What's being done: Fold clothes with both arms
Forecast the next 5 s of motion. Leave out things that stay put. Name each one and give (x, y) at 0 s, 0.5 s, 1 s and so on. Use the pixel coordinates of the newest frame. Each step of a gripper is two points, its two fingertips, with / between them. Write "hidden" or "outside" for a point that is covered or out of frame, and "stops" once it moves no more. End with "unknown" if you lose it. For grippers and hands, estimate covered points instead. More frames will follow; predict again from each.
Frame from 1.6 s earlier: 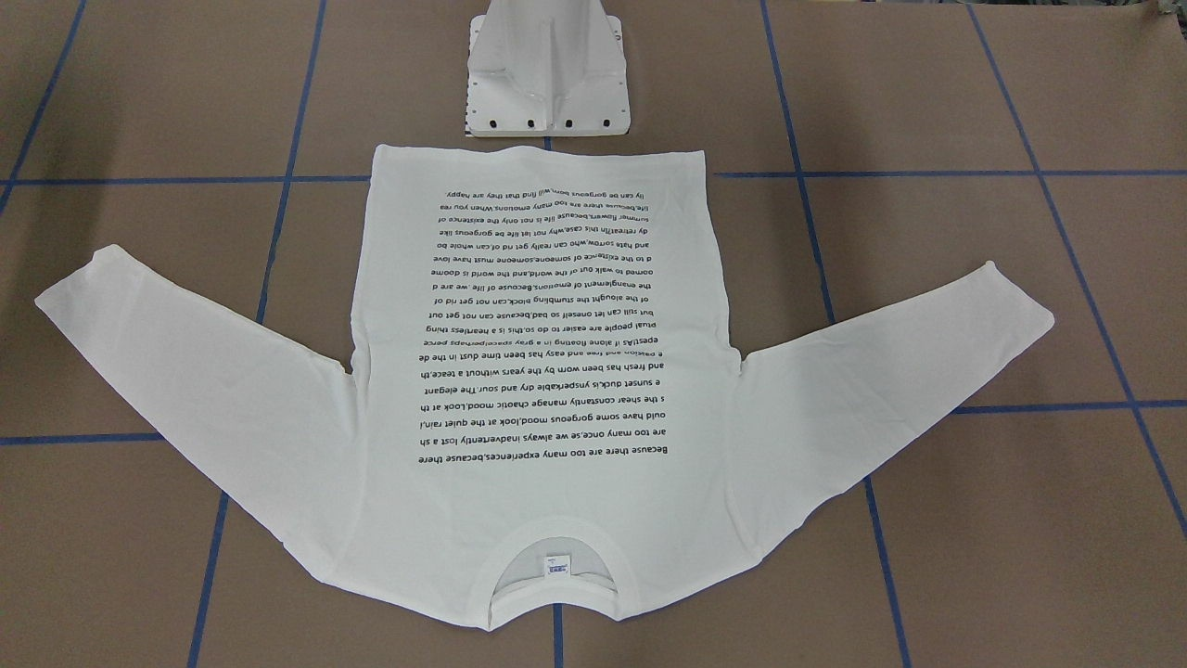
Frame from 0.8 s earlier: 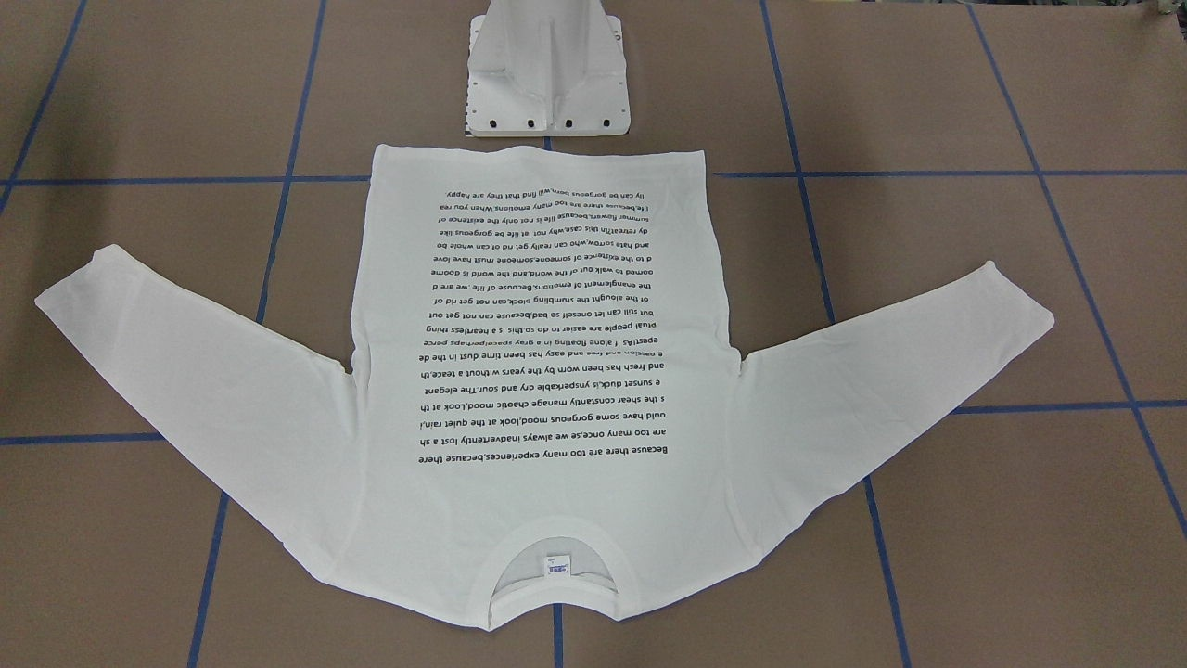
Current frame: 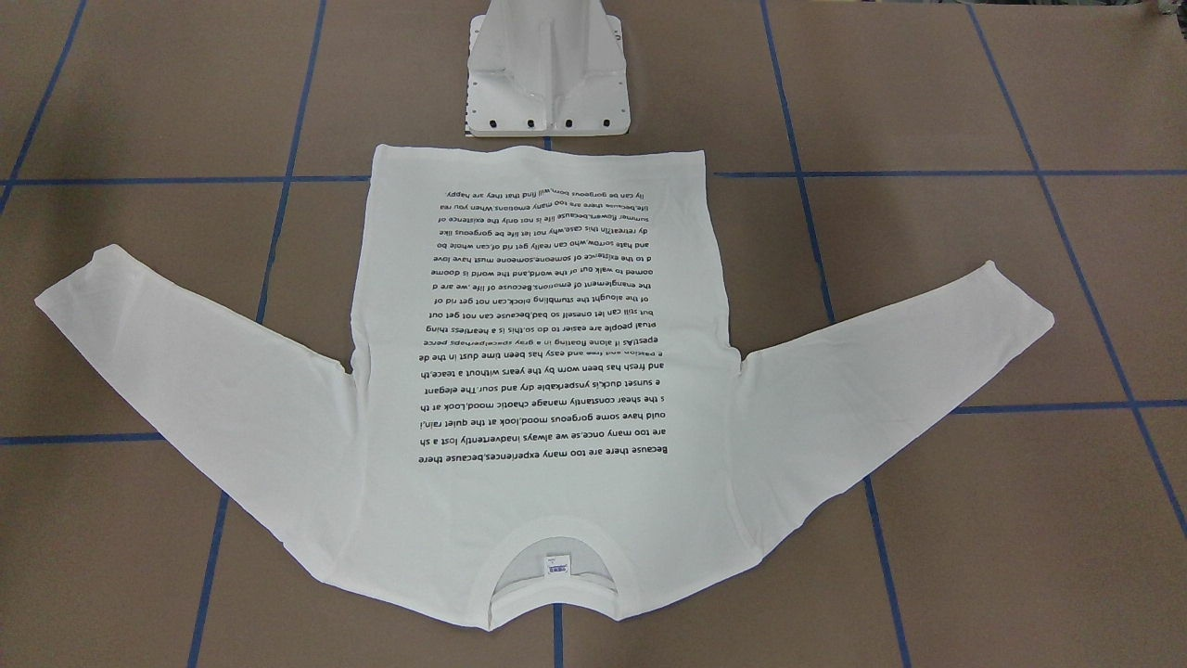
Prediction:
robot's right gripper: outside outside outside (47, 286)/outside (69, 291)/(20, 291) (72, 296)/(28, 295) (69, 298)/(36, 298) (52, 297)/(50, 297) (24, 288)/(22, 288) (20, 301)/(18, 300) (116, 286)/(113, 285)

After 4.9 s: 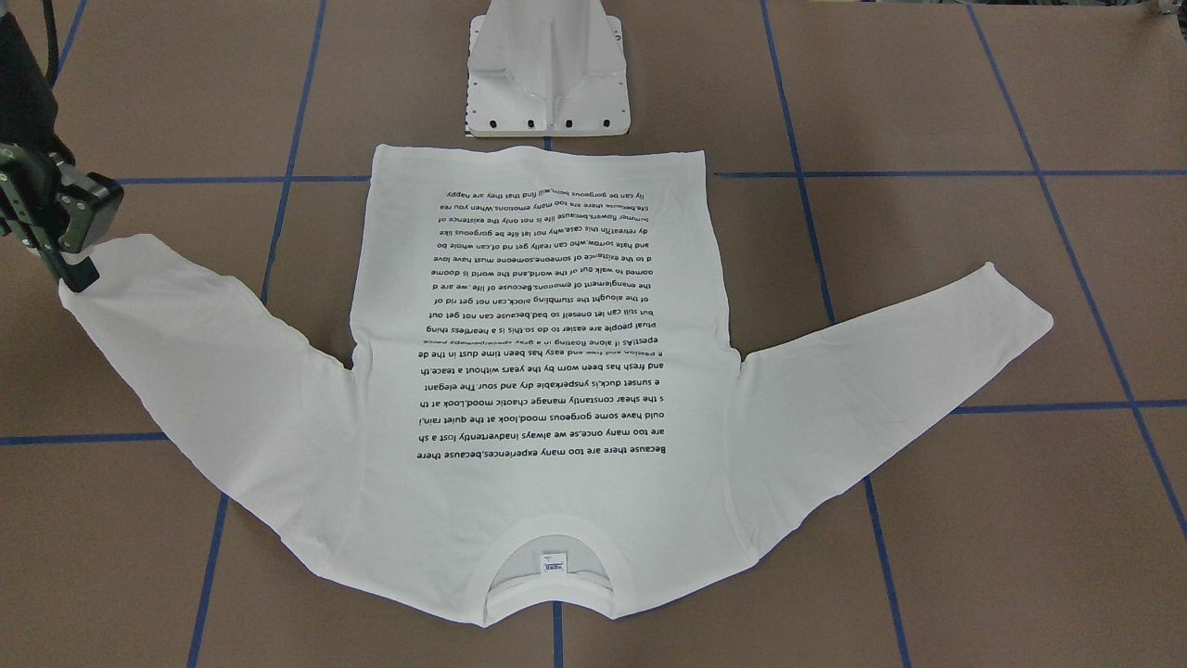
white long-sleeve shirt with black text: (540, 382) (558, 385) (577, 388) (591, 389) stops
robot's left gripper: outside outside outside outside outside outside outside outside outside/(1167, 237) (1139, 281)/(1066, 246) (1096, 289)/(1032, 255)
robot's right gripper: (86, 286)/(83, 286) (345, 363)/(341, 363) (573, 433)/(571, 433) (630, 423)/(627, 422) (685, 393)/(682, 393) (665, 392)/(662, 392) (687, 410)/(645, 403) (701, 427)/(619, 409) (573, 433)/(484, 420) (315, 392)/(216, 400) (110, 333)/(5, 354)

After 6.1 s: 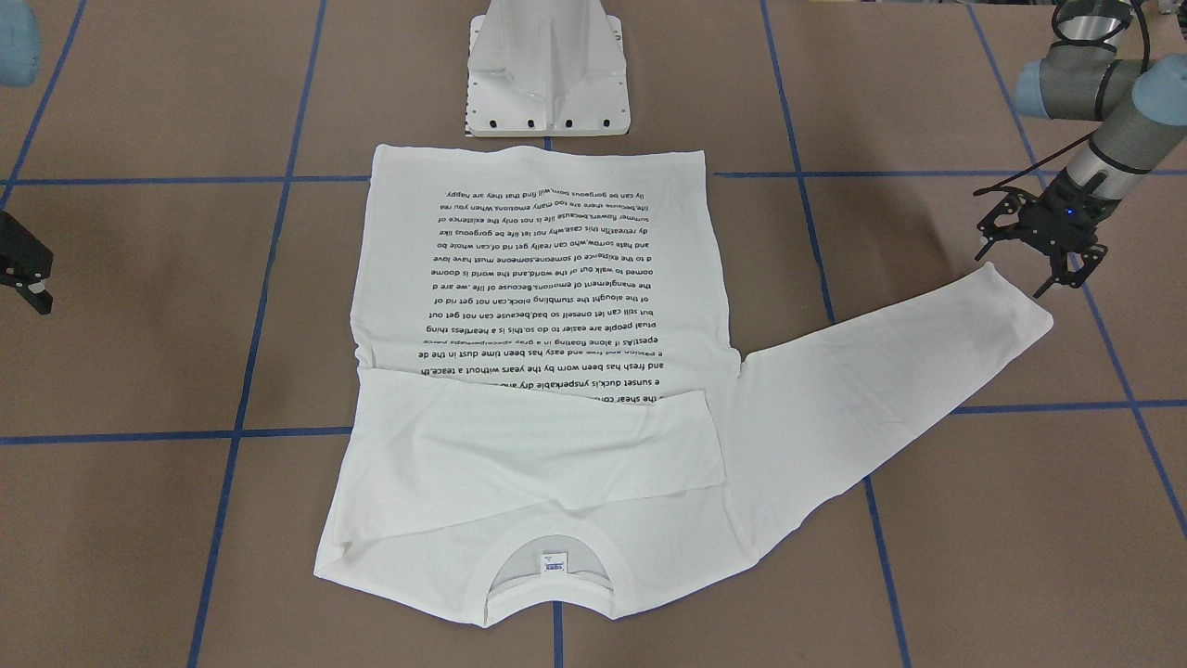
white long-sleeve shirt with black text: (597, 388) (597, 388) (597, 388) (593, 389) (588, 391) (583, 393) (573, 393) (562, 392) (551, 392) stops
robot's left gripper: (1032, 295)/(979, 261) (1020, 295)/(968, 260) (1005, 293)/(973, 272) (987, 284)/(985, 283) (986, 295)/(984, 294) (925, 342)/(923, 341) (785, 379)/(783, 377) (613, 372)/(611, 371) (501, 350)/(499, 349) (467, 319)/(465, 318) (460, 307)/(435, 293)

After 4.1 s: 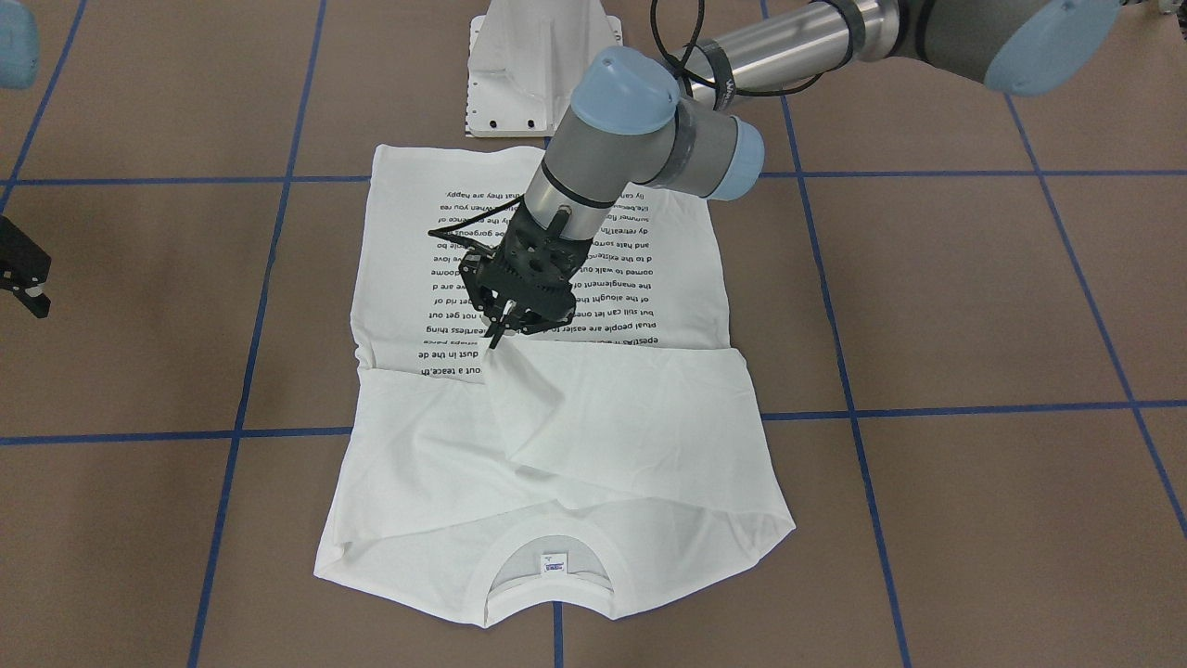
robot's left gripper: (492, 344)/(490, 343) (464, 316)/(462, 315) (462, 307)/(431, 289) (550, 348)/(488, 311) (742, 406)/(676, 361) (860, 425)/(792, 372) (869, 423)/(801, 371) (868, 422)/(800, 370) (868, 422)/(800, 370) (865, 420)/(796, 369) (855, 379)/(785, 334)
robot's right gripper: (43, 312)/outside (42, 313)/outside (46, 318)/outside (178, 341)/(83, 354) (379, 343)/(298, 347) (501, 372)/(427, 366) (519, 390)/(451, 379) (497, 401)/(431, 390) (438, 395)/(371, 386) (327, 394)/(251, 395) (317, 339)/(231, 344)

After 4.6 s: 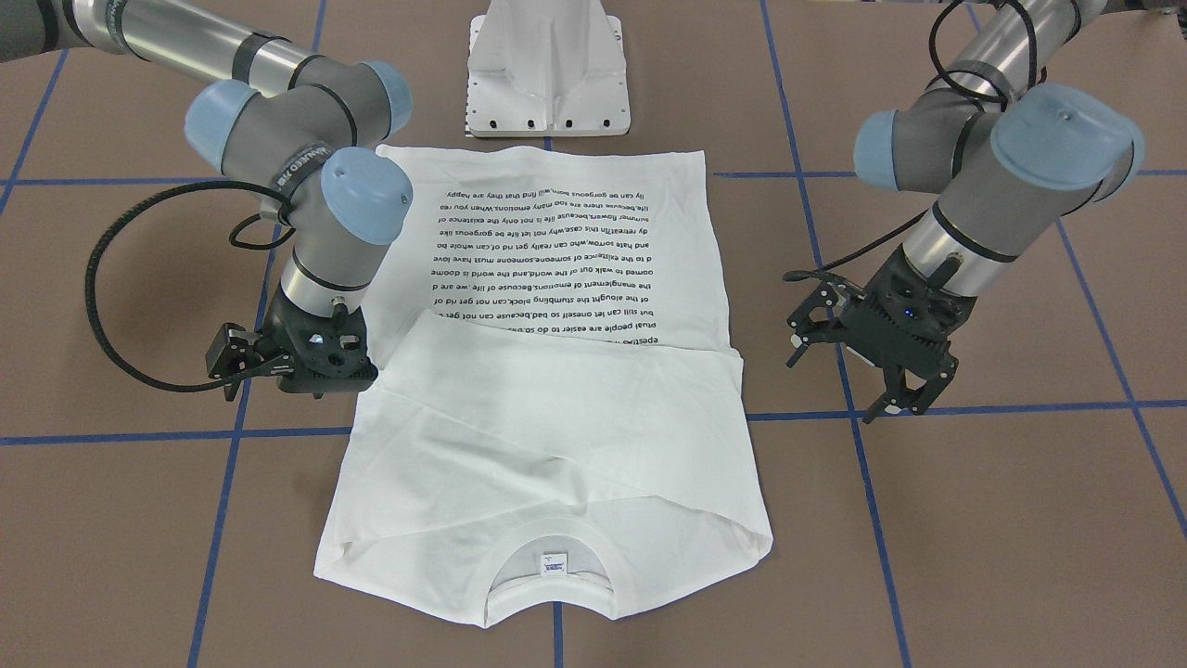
robot's left gripper: (863, 417)/(794, 366) (847, 354)/(777, 312) (807, 225)/(743, 198) (739, 161)/(683, 146) (720, 156)/(670, 151) (716, 164)/(677, 161) (701, 161)/(682, 160) stops
robot's right gripper: (315, 393)/(236, 394) (317, 311)/(231, 316) (332, 219)/(257, 225) (344, 178)/(284, 184) (359, 166)/(301, 167) stops

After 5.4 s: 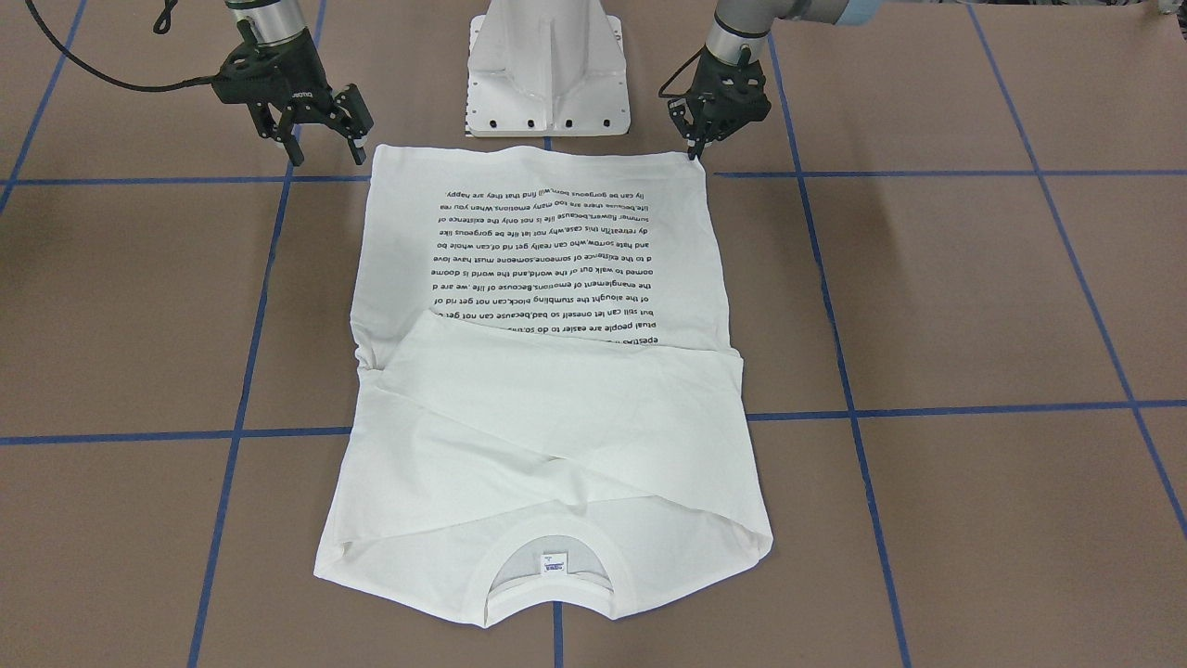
white long-sleeve shirt with black text: (545, 390) (545, 390) (545, 390) (545, 390) (545, 390) (545, 390) (545, 390) (545, 390) (545, 390) (544, 380) (540, 350)
robot's left gripper: (692, 160)/(691, 160) (680, 145)/(680, 145) (668, 134)/(668, 134) (667, 133)/(666, 133) (667, 133)/(666, 133) (667, 133)/(666, 132) (667, 133)/(666, 132) (667, 132)/(666, 132) (667, 132)/(666, 132) (665, 128)/(664, 128) (664, 82)/(663, 81)
robot's right gripper: (361, 165)/(303, 166) (368, 160)/(312, 160) (388, 159)/(352, 153) (409, 160)/(376, 153) (407, 164)/(376, 157) (402, 168)/(370, 160) (398, 166)/(363, 156) (399, 164)/(367, 156) (394, 164)/(376, 159) (385, 162)/(384, 161) (357, 100)/(356, 100)

